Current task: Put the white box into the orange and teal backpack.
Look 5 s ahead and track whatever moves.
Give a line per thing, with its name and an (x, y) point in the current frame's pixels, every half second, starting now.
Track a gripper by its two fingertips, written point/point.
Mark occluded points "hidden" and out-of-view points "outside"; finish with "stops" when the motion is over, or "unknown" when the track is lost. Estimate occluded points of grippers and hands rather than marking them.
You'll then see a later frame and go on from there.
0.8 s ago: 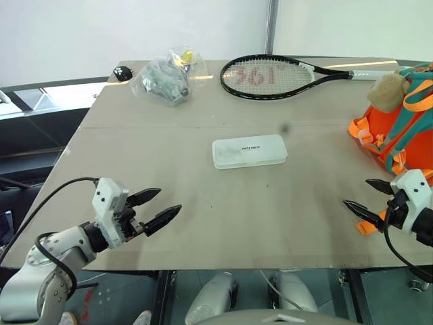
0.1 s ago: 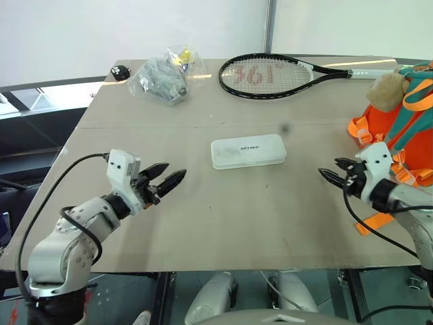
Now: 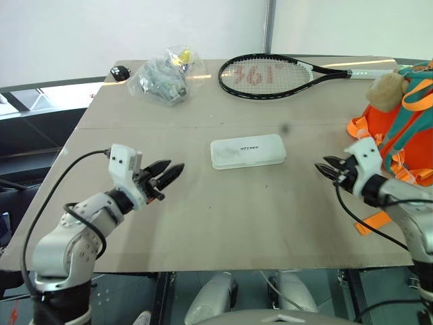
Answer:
white plastic box: (248, 152) (248, 152) (254, 161) (256, 166) (256, 166) (255, 166) (245, 168) (242, 164) (246, 146) (242, 142) (194, 107)
orange and teal backpack: (406, 122) (406, 122) (403, 120) (402, 119) (402, 119) (402, 119) (402, 119) (402, 119) (402, 119) (398, 114) (356, 97)
beige plush zipper charm: (387, 93) (384, 91) (379, 90) (377, 89) (377, 89) (377, 89) (377, 89) (377, 89) (377, 89) (372, 79) (317, 58)
left gripper: (185, 163)/(171, 160) (193, 156)/(189, 156) (212, 173)/(208, 173) (216, 180)/(213, 181) (212, 179)/(207, 182) (227, 168)/(221, 176) (235, 167)/(230, 176) (235, 165)/(231, 173) (241, 149)/(237, 157) (239, 146)/(234, 152) (198, 112)/(195, 118)
right gripper: (315, 164)/(323, 158) (295, 137)/(299, 134) (287, 166)/(291, 164) (292, 173)/(296, 171) (301, 157)/(304, 155) (290, 151)/(294, 149) (279, 153)/(282, 151) (318, 154)/(342, 142) (365, 132)/(400, 121) (368, 108)/(388, 99) (307, 63)/(312, 62)

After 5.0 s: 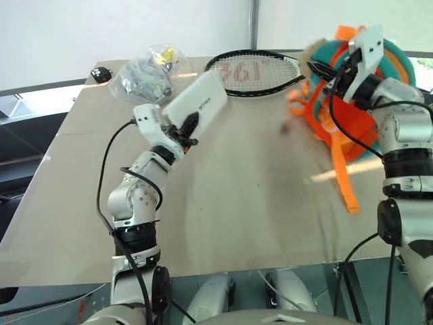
white plastic box: (194, 107) (188, 107) (205, 111) (256, 108) hidden hidden hidden hidden hidden hidden hidden
orange and teal backpack: (356, 97) (312, 108) (303, 119) (308, 126) (305, 123) (301, 117) (297, 112) (286, 104) (281, 100) (302, 93) (322, 112)
beige plush zipper charm: (317, 58) (275, 99) (265, 124) (268, 134) (264, 130) (260, 119) (252, 106) (224, 84) (216, 154) (227, 141) (249, 134)
left gripper: (198, 112)/(195, 118) (188, 116)/(184, 123) (199, 121)/(195, 128) (251, 115)/(247, 119) (271, 114)/(264, 111) (258, 120)/(245, 110) (250, 114)/(239, 106) (229, 89)/(224, 91) (219, 159)/(215, 158) (231, 146)/(226, 144) (257, 144)/(240, 132)
right gripper: (307, 63)/(312, 62) (288, 112)/(293, 110) (288, 143)/(293, 141) (290, 155)/(294, 152) (284, 149)/(288, 146) (279, 134)/(283, 132) (281, 118)/(285, 115) (300, 91)/(304, 89) (317, 91)/(321, 89) (344, 79)/(348, 76) (338, 120)/(346, 117)

